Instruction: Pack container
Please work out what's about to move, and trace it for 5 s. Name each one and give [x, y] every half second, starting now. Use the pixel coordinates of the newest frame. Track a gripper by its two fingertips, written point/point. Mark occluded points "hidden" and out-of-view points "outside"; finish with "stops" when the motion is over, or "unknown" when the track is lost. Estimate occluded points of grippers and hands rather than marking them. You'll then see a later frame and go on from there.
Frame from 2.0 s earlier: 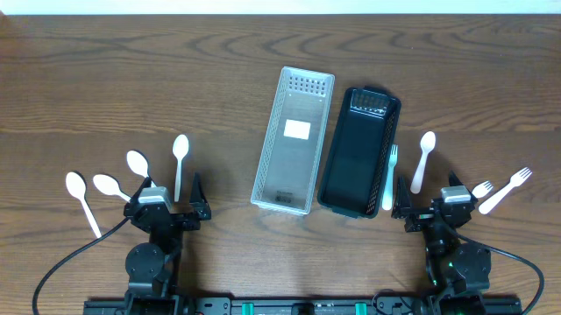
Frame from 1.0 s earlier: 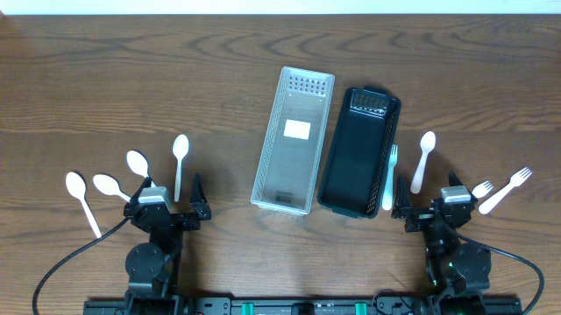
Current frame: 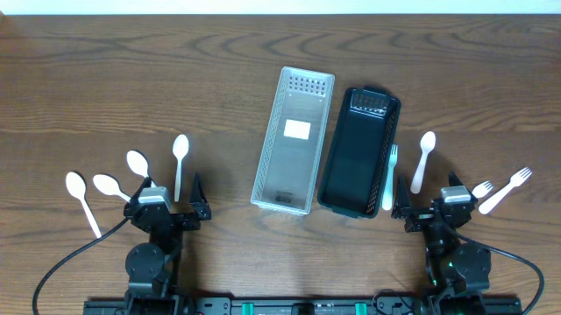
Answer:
clear plastic basket: [293, 140] [293, 140] [293, 140] [293, 140] [293, 140] [293, 140] [293, 140] [287, 140] [282, 141] stops
black plastic basket: [359, 152] [359, 152] [359, 152] [359, 152] [359, 152] [357, 152] [352, 150] [344, 148] [339, 146] stops
robot's left gripper: [150, 178]/[196, 176] [150, 178]/[196, 176] [152, 181]/[194, 174] [134, 149]/[185, 142] [144, 155]/[193, 150] stops
robot's right gripper: [401, 178]/[449, 174] [401, 178]/[448, 173] [394, 184]/[439, 179] [413, 135]/[461, 135] [434, 127]/[434, 127] [416, 143]/[419, 143] [385, 143]/[388, 143] [369, 138]/[372, 138] [364, 136]/[366, 136] [361, 143]/[364, 143] [360, 151]/[362, 151]

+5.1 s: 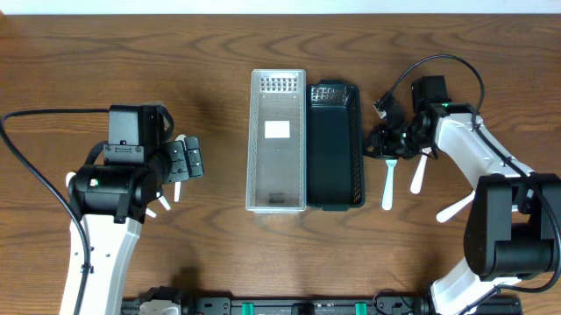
clear plastic basket: [277, 141] [271, 141] [266, 141] stops
black plastic basket: [335, 145] [328, 146] [323, 146] stops
robot's right gripper: [359, 151]/[361, 151] [356, 146]/[358, 146] [352, 143]/[354, 143] [386, 133]/[416, 138] [412, 111]/[455, 127] [386, 147]/[426, 162] [373, 166]/[413, 176] [369, 167]/[409, 170] [369, 173]/[407, 175] [377, 173]/[396, 175] [383, 174]/[387, 175]

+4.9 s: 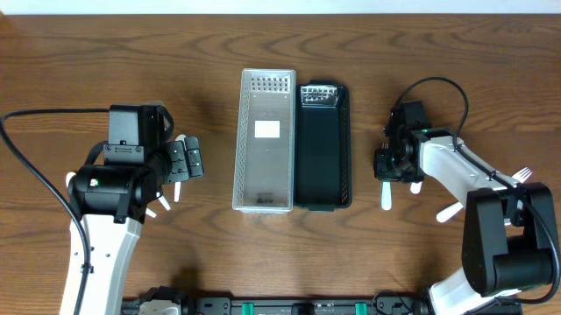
mint green plastic fork: [386, 176] [388, 151] [363, 124] [330, 135] [319, 150] stops
white wide-handled plastic spoon: [422, 162] [422, 162] [422, 162] [422, 162] [422, 162] [422, 162] [422, 162] [421, 161] [417, 160] [398, 139] [327, 120]
robot's right gripper: [382, 174]/[389, 175] [385, 176]/[387, 176] [364, 88]/[366, 88] [321, 139]/[324, 139] [356, 101]/[388, 108] [430, 130]/[462, 144] [409, 154]/[438, 165] [411, 153]/[423, 158] [416, 155]/[419, 156] [403, 111]/[406, 112] [320, 124]/[323, 124]

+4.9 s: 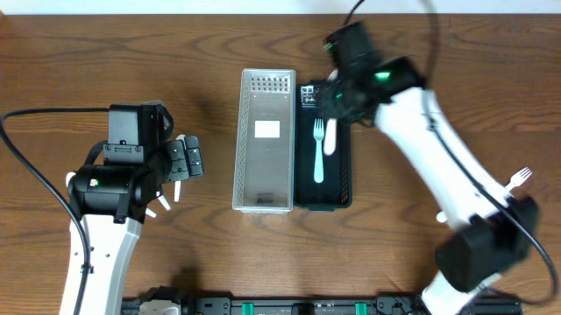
white wide-handled plastic spoon: [332, 112] [306, 154] stops
white plastic fork: [465, 201] [465, 201] [465, 201] [465, 201] [465, 201] [465, 201] [464, 201] [462, 198] [460, 195] [443, 184] [367, 168]
robot's right gripper: [328, 109]/[331, 109] [327, 125]/[343, 127] [465, 111]/[494, 137] [466, 164]/[494, 193] [464, 166]/[492, 194] [463, 169]/[491, 196] [461, 174]/[485, 198] [467, 181]/[478, 191] [469, 182]/[476, 189] [461, 148]/[468, 154] [340, 112]/[350, 114]

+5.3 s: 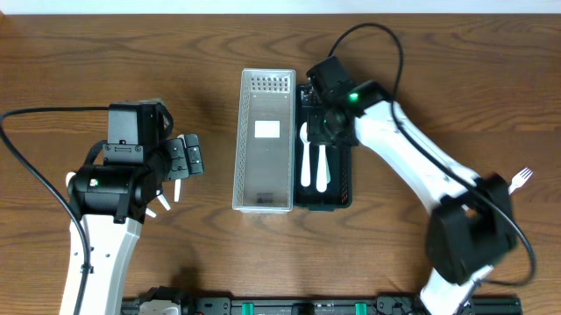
white plastic fork: [322, 158] [317, 170] stops
white plastic fork: [508, 192] [508, 192] [508, 192] [508, 192] [508, 192] [507, 192] [506, 191] [502, 183] [462, 145] [354, 117] [330, 151]
robot's right gripper: [318, 136]/[327, 137] [322, 113]/[344, 115] [500, 87]/[535, 117] [517, 156]/[549, 188] [504, 171]/[531, 202] [496, 175]/[524, 204] [505, 183]/[516, 194] [508, 187]/[509, 188] [469, 117]/[470, 118] [345, 111]/[347, 111] [317, 130]/[340, 129]

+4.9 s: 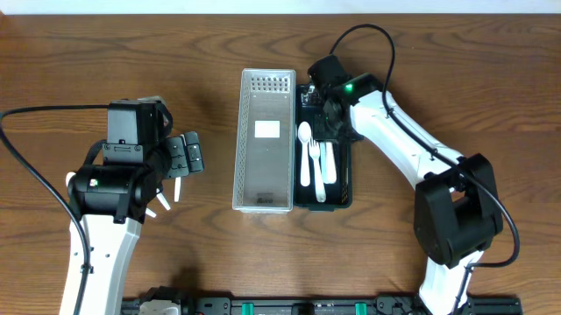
white thin-handled plastic spoon: [180, 167] [180, 167] [180, 167] [180, 167] [182, 163] [191, 142] [201, 121] [244, 127] [266, 156] [271, 166] [271, 166]
robot's left gripper: [144, 149]/[193, 144] [144, 145]/[194, 142] [145, 160]/[186, 154] [158, 161]/[196, 157] [163, 164]/[192, 162] [178, 166]/[179, 166] [181, 156]/[182, 156] [247, 124]/[248, 124] [252, 143]/[276, 149] [134, 131]/[180, 115] [115, 184]/[147, 154]
robot's right gripper: [321, 135]/[339, 135] [379, 63]/[418, 68] [456, 82]/[501, 91] [459, 81]/[503, 91] [459, 81]/[502, 91] [460, 81]/[503, 91] [460, 81]/[503, 90] [460, 80]/[503, 90] [460, 81]/[503, 91] [466, 82]/[510, 93] [467, 87]/[512, 98]

